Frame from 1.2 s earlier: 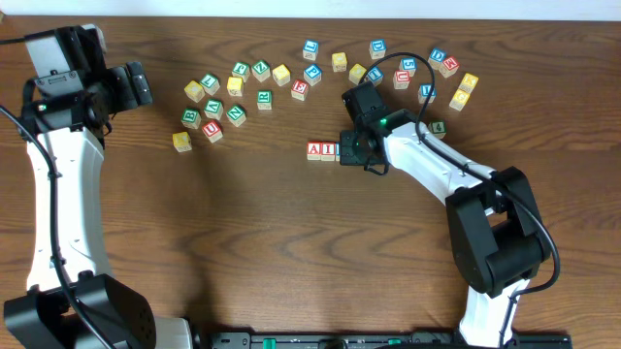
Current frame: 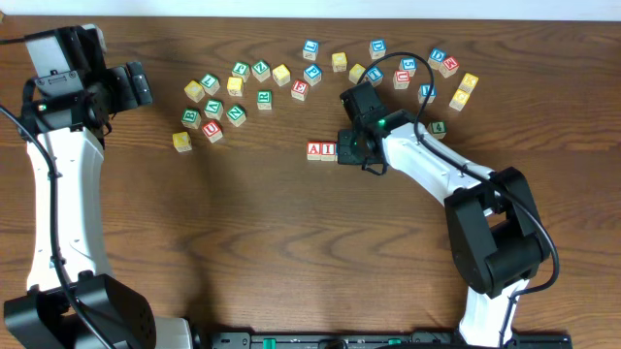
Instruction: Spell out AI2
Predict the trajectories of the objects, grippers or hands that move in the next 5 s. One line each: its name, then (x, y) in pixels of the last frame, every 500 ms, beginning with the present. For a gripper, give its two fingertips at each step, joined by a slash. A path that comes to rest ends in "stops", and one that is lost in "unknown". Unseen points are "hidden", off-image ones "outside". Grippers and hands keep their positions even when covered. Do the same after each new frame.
right gripper: (348, 150)/(357, 150) (358, 136)/(374, 136) (367, 123)/(390, 121) (386, 105)/(432, 103) (417, 123)/(470, 121) (448, 141)/(509, 138) (448, 181)/(508, 176) (440, 198)/(496, 192) stops

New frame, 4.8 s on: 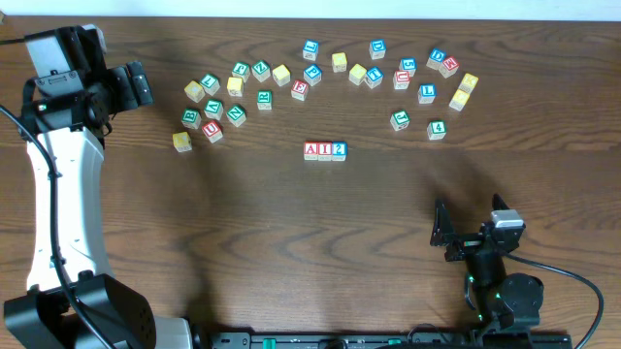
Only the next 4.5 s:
left gripper: (82, 78)/(138, 66) (78, 83)/(137, 72) (68, 112)/(138, 101) (102, 169)/(168, 161) (129, 196)/(190, 190) (131, 199)/(192, 194) stops

